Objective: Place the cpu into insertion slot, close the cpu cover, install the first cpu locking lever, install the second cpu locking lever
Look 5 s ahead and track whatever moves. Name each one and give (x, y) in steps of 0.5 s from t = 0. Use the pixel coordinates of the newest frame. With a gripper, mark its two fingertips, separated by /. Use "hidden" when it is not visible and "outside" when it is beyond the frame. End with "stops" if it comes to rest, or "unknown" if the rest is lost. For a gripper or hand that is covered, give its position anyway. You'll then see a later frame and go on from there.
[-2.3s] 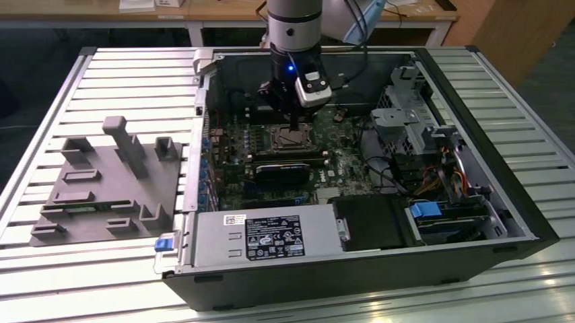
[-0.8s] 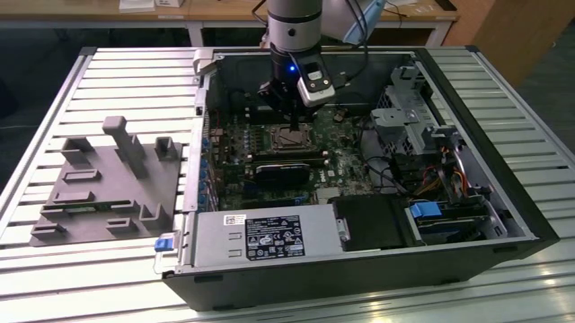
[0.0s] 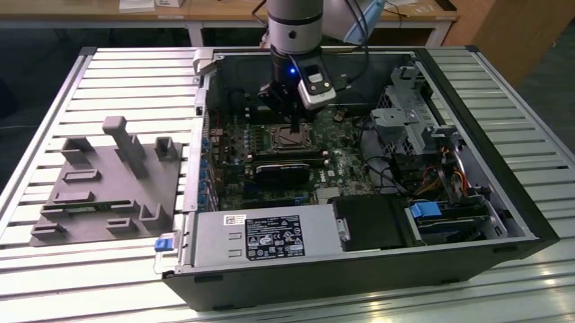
gripper: (296, 134)/(296, 134) (297, 137)/(297, 137) (298, 140)/(297, 140) (298, 141)/(298, 141) (295, 143)/(295, 143) (292, 144)/(291, 144) stops

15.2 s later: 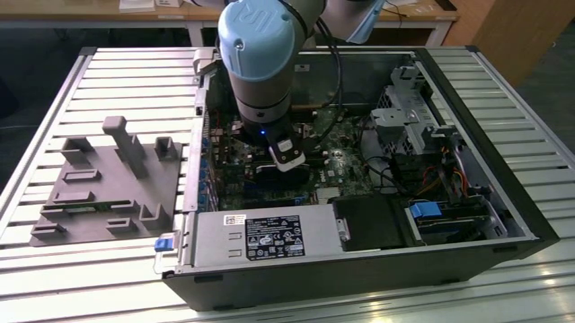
gripper: (272, 153)/(272, 153) (272, 152)/(272, 152) (272, 150)/(272, 150) (272, 148)/(272, 148) (272, 147)/(272, 147) (277, 146)/(277, 146) (283, 145)/(283, 145) (287, 145)/(287, 145) (291, 145)/(290, 145) stops

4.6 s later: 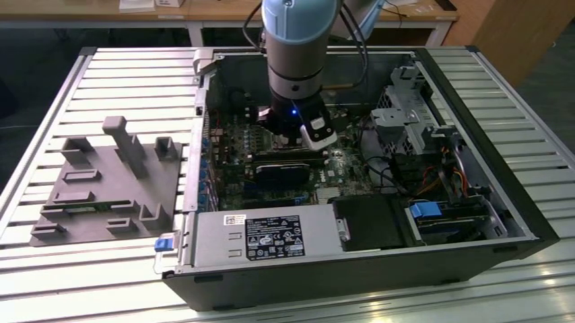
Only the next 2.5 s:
gripper: (294, 145)/(294, 145) (294, 142)/(294, 142) (294, 140)/(294, 140) (293, 136)/(293, 136) (293, 134)/(293, 134) (294, 131)/(294, 131)

